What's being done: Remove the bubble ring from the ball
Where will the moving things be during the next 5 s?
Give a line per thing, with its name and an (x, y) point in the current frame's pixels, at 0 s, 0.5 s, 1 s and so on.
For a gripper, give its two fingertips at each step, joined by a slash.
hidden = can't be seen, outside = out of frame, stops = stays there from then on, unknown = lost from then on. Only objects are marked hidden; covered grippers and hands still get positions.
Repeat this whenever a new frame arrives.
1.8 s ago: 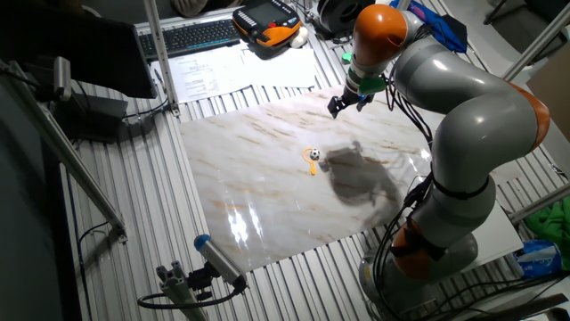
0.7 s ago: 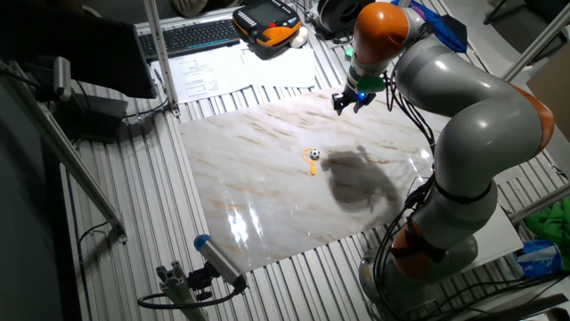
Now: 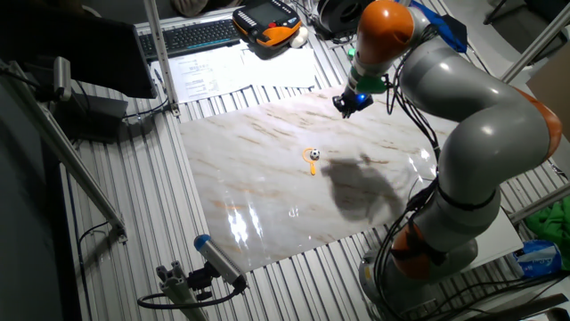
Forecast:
gripper: (342, 117)/(346, 117) (341, 124)/(341, 124) (338, 126)/(338, 126) (336, 126)/(336, 126) (337, 126)/(337, 126) (336, 126)/(336, 126) (328, 137)/(330, 137) (323, 142)/(326, 143) stops

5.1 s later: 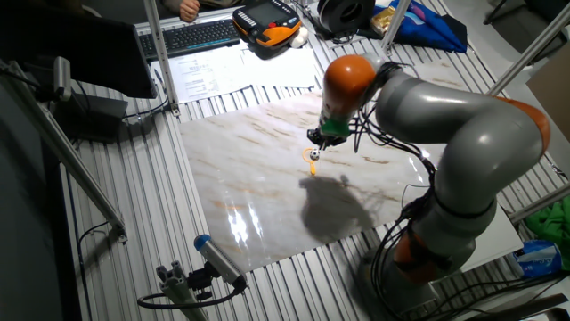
gripper: (320, 147)/(323, 147) (312, 152)/(320, 153) (308, 157)/(316, 158) (305, 160)/(315, 162) (304, 162)/(317, 164) (305, 164)/(317, 166) (305, 165)/(317, 167) (308, 166)/(314, 167) (310, 166)/(313, 166) (311, 163)/(315, 164) (313, 160)/(317, 160)

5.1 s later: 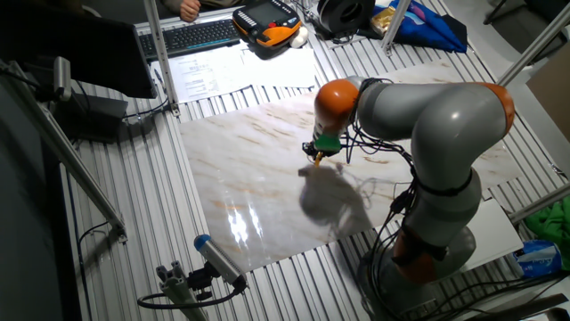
orange bubble ring wand: (319, 153) (324, 147) (328, 138) (325, 130) (325, 128) (324, 130) (322, 138) stops
gripper: (313, 159)/(317, 159) (320, 152)/(323, 152) (323, 144)/(326, 144) (320, 137)/(324, 137) (320, 134)/(323, 134) (319, 135)/(323, 135) (316, 136)/(326, 136) (314, 136)/(327, 136) (314, 138)/(326, 139) (317, 143)/(325, 144) (318, 147)/(325, 148)

